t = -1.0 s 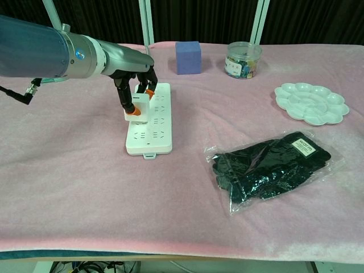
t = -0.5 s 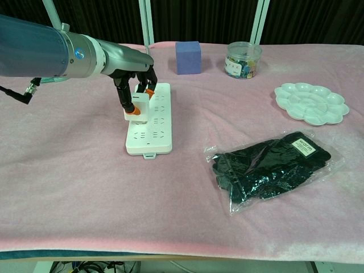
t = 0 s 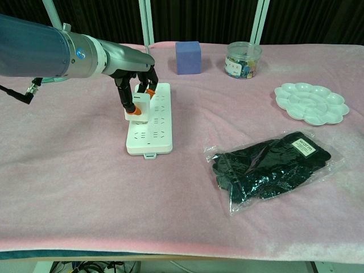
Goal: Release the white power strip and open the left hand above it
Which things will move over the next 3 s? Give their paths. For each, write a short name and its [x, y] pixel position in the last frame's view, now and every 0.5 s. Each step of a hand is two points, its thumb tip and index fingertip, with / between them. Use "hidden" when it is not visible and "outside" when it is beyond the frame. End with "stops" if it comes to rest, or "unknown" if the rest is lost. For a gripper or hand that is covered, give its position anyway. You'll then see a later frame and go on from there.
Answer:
robot hand: [139, 113]/[151, 98] [139, 114]/[150, 100] [140, 117]/[151, 102] [140, 120]/[150, 106] [141, 122]/[150, 110] [144, 123]/[154, 110] [143, 118]/[166, 90]

